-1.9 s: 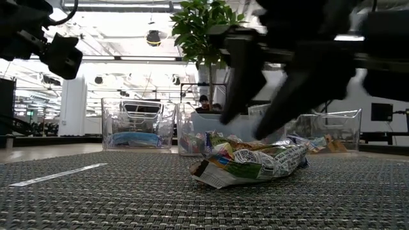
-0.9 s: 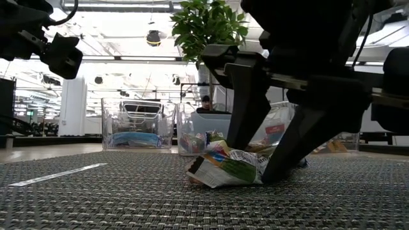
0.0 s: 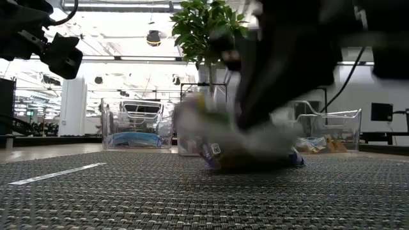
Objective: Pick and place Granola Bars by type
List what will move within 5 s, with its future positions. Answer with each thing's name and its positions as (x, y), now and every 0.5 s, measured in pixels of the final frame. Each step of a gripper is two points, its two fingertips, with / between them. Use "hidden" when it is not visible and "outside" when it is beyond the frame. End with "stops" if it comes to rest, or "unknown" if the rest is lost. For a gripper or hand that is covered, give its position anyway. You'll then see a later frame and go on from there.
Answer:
green and white granola bar: (235, 128) (221, 26) (225, 3) (243, 43) (271, 70) (301, 76) (309, 92) (314, 124) (312, 138) stops
robot's right gripper: (254, 119)/(254, 119) (222, 15)/(222, 15) outside (221, 44)/(221, 44) (265, 69)/(265, 69) (294, 75)/(294, 75) (303, 87)/(303, 87) (309, 118)/(309, 118) (306, 129)/(306, 129) (294, 109)/(298, 110) (293, 24)/(291, 34)

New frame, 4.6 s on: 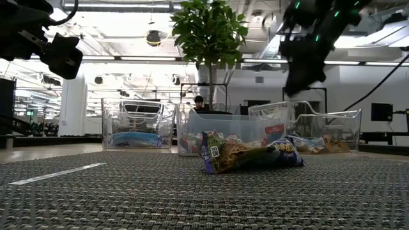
robot's left gripper: (76, 41)/(45, 19) (76, 41)/(45, 19) (76, 41)/(45, 19) (76, 41)/(45, 19) (76, 41)/(45, 19) (76, 41)/(45, 19) (76, 41)/(45, 19) (76, 41)/(45, 19) (83, 38)/(70, 6) (100, 41)/(91, 16) (163, 35)/(162, 13)
robot's right gripper: (287, 94)/(291, 97) (299, 15)/(295, 26) outside outside outside (387, 20)/(366, 29) (387, 24)/(366, 33) stops

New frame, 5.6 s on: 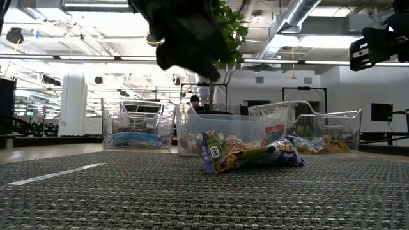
purple granola bar: (253, 154) (253, 154) (252, 154) (251, 155) (250, 155) (275, 121) (267, 71) (222, 44) (185, 47) (154, 66) (138, 110)
robot's left gripper: (219, 74)/(228, 58) (235, 124)/(250, 110) (227, 155)/(244, 149) (209, 163)/(224, 160) (209, 164)/(215, 162) (246, 141)/(251, 137) (247, 69)/(251, 64) (206, 48)/(209, 45) (168, 46)/(171, 45) (135, 61)/(137, 61) (125, 99)/(128, 99)

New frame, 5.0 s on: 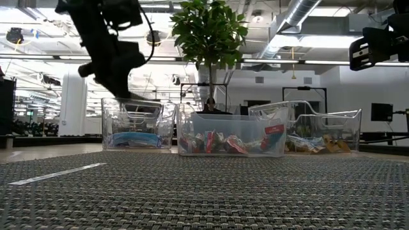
purple granola bar: (138, 110) (136, 118) (134, 125) (132, 130) stops
robot's left gripper: (125, 99)/(128, 99) (124, 111)/(127, 111) (123, 115)/(129, 115) (138, 74)/(144, 68) (139, 45)/(143, 33) (120, 0)/outside (69, 12)/outside (52, 2)/outside outside (76, 30)/(52, 19) (75, 31)/(51, 20)

